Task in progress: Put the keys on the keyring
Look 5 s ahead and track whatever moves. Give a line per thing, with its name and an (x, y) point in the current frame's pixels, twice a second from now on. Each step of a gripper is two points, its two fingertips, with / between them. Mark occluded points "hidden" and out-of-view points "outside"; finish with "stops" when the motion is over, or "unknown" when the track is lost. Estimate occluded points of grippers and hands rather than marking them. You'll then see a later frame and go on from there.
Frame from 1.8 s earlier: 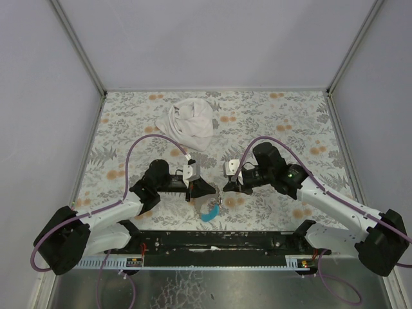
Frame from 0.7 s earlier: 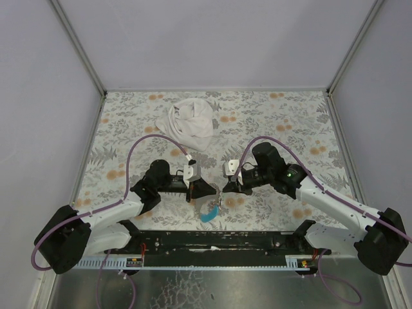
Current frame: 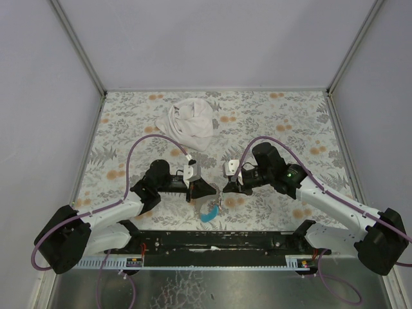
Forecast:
robot's right gripper: (223, 191)/(223, 191) (223, 191)/(223, 191) (223, 191)/(223, 191) (222, 191)/(222, 191) (222, 191)/(222, 191) (222, 190)/(222, 190) (222, 190)/(222, 190) (222, 189)/(222, 187) (223, 188)/(223, 182) (223, 190)/(223, 184) (222, 190)/(222, 190)

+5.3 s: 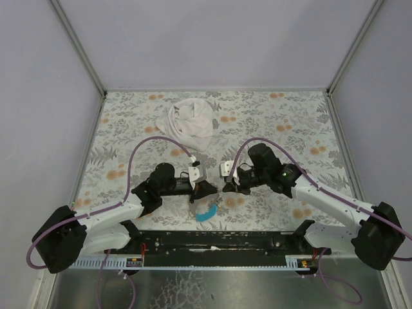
metal keyring with blue handle: (205, 203) (205, 203) (204, 202) (207, 201) (208, 201) (208, 201) (208, 200) (210, 199) stops
key with green tag: hidden hidden (222, 191) (223, 188) (223, 187) (223, 186) (222, 186) (223, 185) stops
robot's left gripper: (218, 191)/(218, 191) (219, 189)/(219, 189) (218, 184)/(218, 184) (218, 182)/(218, 182) (219, 183)/(219, 184) (218, 184)/(218, 184) (217, 183)/(217, 183) (215, 179)/(217, 182) (213, 175)/(217, 181) (214, 173)/(219, 179) (215, 180)/(218, 183)
robot's right gripper: (223, 190)/(223, 190) (224, 190)/(224, 190) (223, 188)/(223, 188) (222, 187)/(222, 186) (221, 186)/(221, 184) (221, 186)/(221, 186) (221, 187)/(221, 187) (222, 184)/(222, 184) stops

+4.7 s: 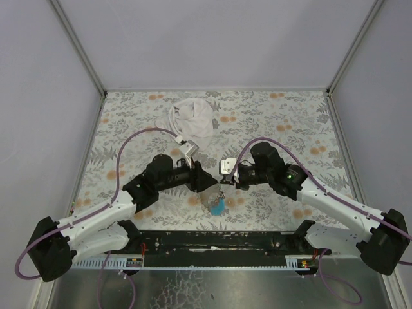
metal keyring with blue handle: (212, 198) (212, 198) (212, 198) (213, 197) (214, 195) (213, 194) (211, 192) (209, 190) stops
key with green tag: (223, 182) (223, 182) (223, 182) (218, 182) (214, 182) stops
robot's left gripper: (213, 178)/(218, 181) (216, 183)/(219, 185) (217, 182)/(217, 182) (214, 178)/(215, 178) (210, 175)/(210, 175) (208, 171)/(208, 171) (209, 175)/(210, 175) (209, 173)/(209, 173) stops
robot's right gripper: (221, 182)/(221, 182) (220, 182)/(220, 182) (221, 181)/(221, 181) (219, 182)/(219, 182) (215, 180)/(215, 180) (218, 185)/(219, 178) (217, 183)/(217, 176) (213, 182)/(215, 172) (209, 180)/(211, 171) (212, 175)/(212, 175) (213, 177)/(213, 177)

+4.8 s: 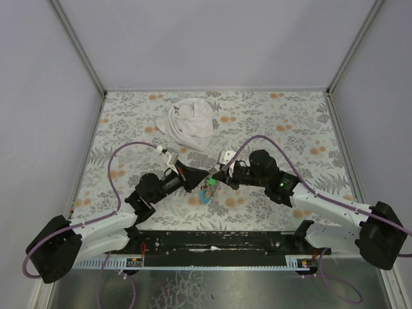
robot's left gripper: (208, 171)/(208, 171) (210, 171)/(210, 171) (210, 172)/(210, 172) (207, 170)/(207, 170) (208, 171)/(208, 171) (208, 175)/(208, 175) (208, 176)/(208, 176) (205, 176)/(206, 177) (205, 172)/(210, 178) (205, 174)/(209, 184) (207, 174)/(209, 184)

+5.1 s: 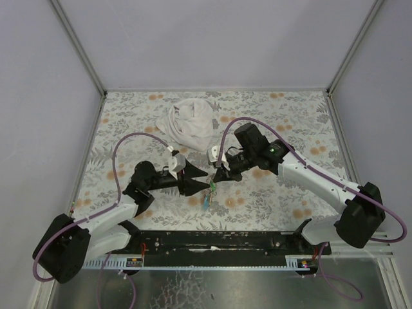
metal keyring with blue handle: (209, 194) (208, 194) (207, 194) (205, 194) (202, 192) (198, 190) (195, 189) (198, 188) (200, 189) (202, 193) (202, 194)
key with green tag: (213, 187) (213, 187) (211, 186) (209, 186) (208, 184) (204, 184) (200, 185) (201, 183) (203, 184) (206, 187) (206, 188)
robot's left gripper: (209, 175)/(210, 184) (211, 181)/(211, 181) (208, 178)/(208, 179) (208, 176)/(208, 176) (206, 174)/(206, 174) (202, 170)/(202, 170) (200, 170)/(200, 170) (196, 166)/(196, 166) (202, 173)/(202, 173) (207, 175)/(207, 175) (208, 176)/(208, 176)
robot's right gripper: (214, 181)/(214, 181) (214, 181)/(214, 181) (213, 181)/(213, 181) (212, 182)/(212, 182) (210, 181)/(210, 181) (206, 177)/(206, 177) (202, 179)/(202, 179) (205, 188)/(205, 188) (214, 184)/(213, 176) (211, 187)/(208, 179) (209, 187)/(208, 182)

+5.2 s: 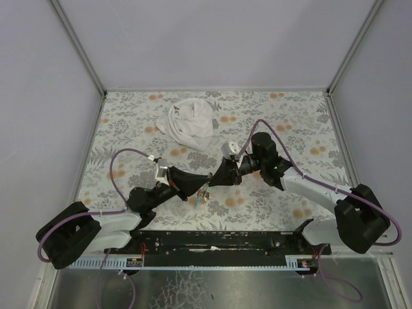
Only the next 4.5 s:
metal keyring with blue handle: (202, 193) (212, 195) (217, 197) (214, 198) (218, 195) (223, 194) (222, 196) (222, 196) (225, 194) (227, 193)
key with green tag: (206, 188) (215, 184) (220, 182) (220, 183) (221, 183) (224, 181) (225, 182) (225, 182) (227, 181) (229, 179)
robot's left gripper: (209, 176)/(209, 176) (204, 172)/(206, 178) (208, 172)/(211, 180) (214, 175)/(217, 182) (215, 175)/(218, 180) (216, 178)/(216, 179) (215, 179)/(215, 179) (214, 179)/(214, 179) (213, 178)/(213, 178) (216, 171)/(216, 171)
robot's right gripper: (208, 185)/(208, 183) (212, 178)/(212, 178) (216, 177)/(216, 177) (215, 178)/(215, 178) (214, 176)/(214, 176) (218, 172)/(218, 172) (219, 173)/(219, 173) (223, 178)/(227, 168) (230, 192)/(234, 180) (229, 185)/(237, 172)

